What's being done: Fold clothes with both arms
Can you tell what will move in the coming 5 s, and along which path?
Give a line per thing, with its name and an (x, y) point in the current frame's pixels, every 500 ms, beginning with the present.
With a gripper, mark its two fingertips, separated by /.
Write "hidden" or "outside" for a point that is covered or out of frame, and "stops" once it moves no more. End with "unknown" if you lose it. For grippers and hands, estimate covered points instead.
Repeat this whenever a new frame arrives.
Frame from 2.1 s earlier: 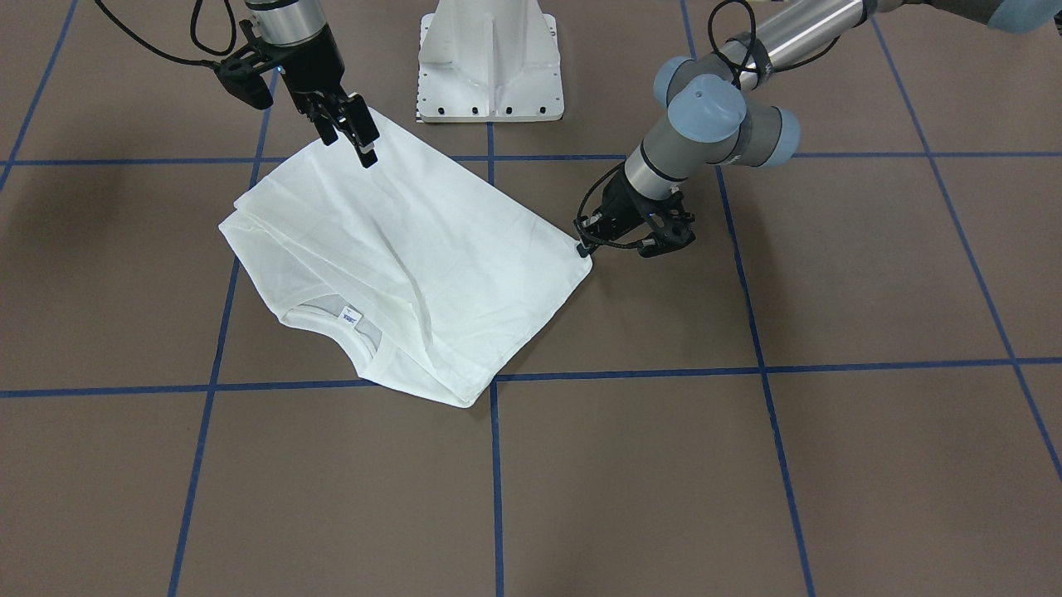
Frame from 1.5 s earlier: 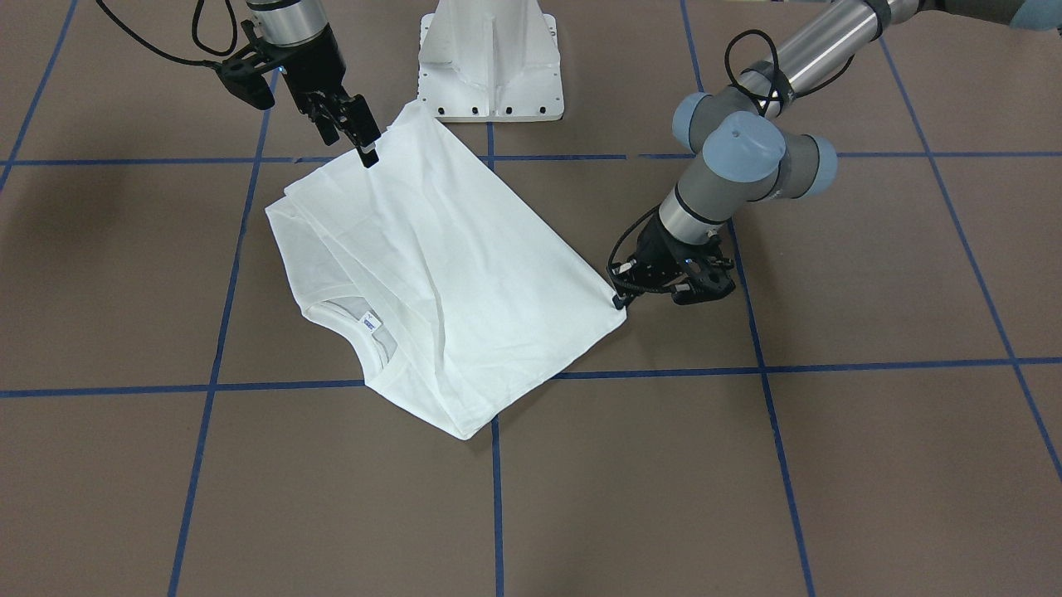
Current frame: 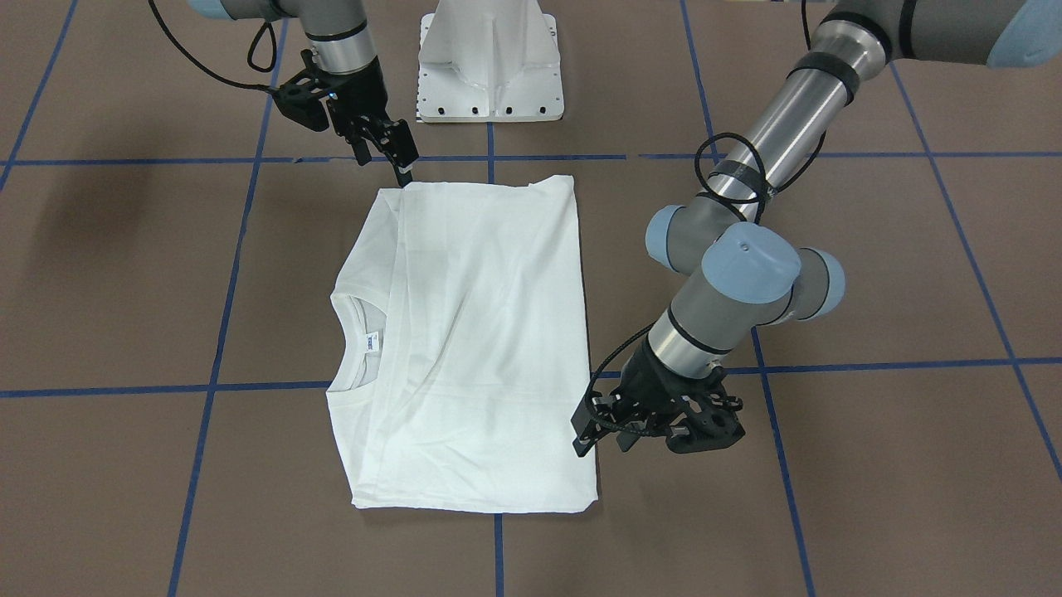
robot's left gripper: (618, 448)/(578, 452) (633, 429)/(594, 431) stops
robot's right gripper: (406, 186)/(368, 166) (424, 195)/(387, 176) (428, 197)/(393, 179) (418, 196)/(403, 188) (410, 192)/(409, 192) (382, 184)/(382, 184) (380, 179)/(379, 179) (386, 187)/(374, 181) (397, 197)/(374, 184) (400, 214)/(379, 199) (397, 213)/(374, 196)

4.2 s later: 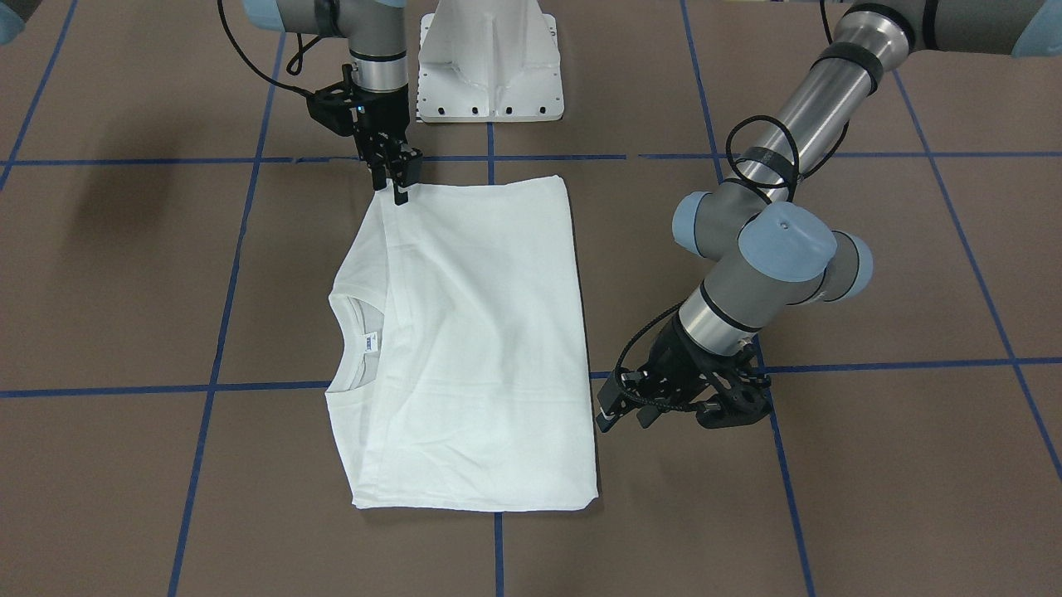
robot's left gripper: (639, 424)/(601, 427) (639, 424)/(601, 427) (639, 424)/(601, 427) (638, 424)/(600, 427) (641, 423)/(603, 427) (642, 423)/(603, 426) (625, 359)/(591, 362) (589, 238)/(560, 239) (572, 185)/(543, 189) (568, 181)/(543, 186) (552, 183)/(552, 183)
robot's right gripper: (400, 205)/(380, 191) (399, 214)/(377, 199) (396, 210)/(372, 193) (395, 209)/(371, 191) (391, 207)/(374, 194) (386, 196)/(384, 194) stops

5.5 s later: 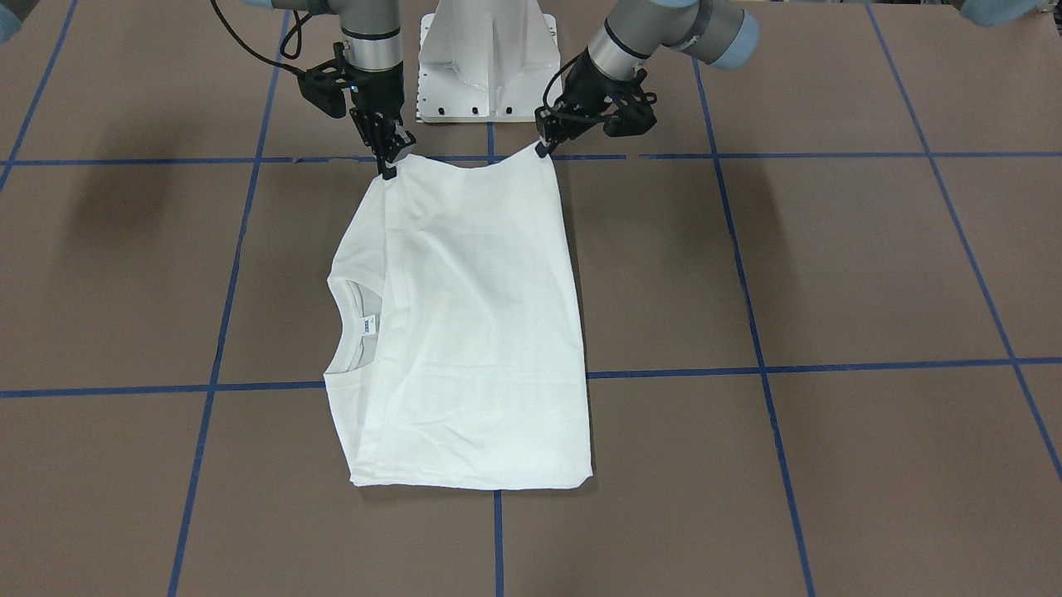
white T-shirt: (465, 323) (474, 262) (480, 256) (483, 286) (484, 307) stops
robot's left gripper: (527, 113)/(526, 113) (523, 70)/(523, 70) (556, 198)/(555, 198) (605, 313)/(602, 314) (695, 380)/(655, 384) (781, 391)/(724, 386) (993, 397)/(920, 379) outside outside outside outside
robot's right gripper: (389, 163)/(386, 161) (374, 132)/(372, 131) (392, 235)/(389, 233) (413, 355)/(403, 348) (352, 456)/(303, 432) (197, 467)/(134, 447) outside outside outside outside outside

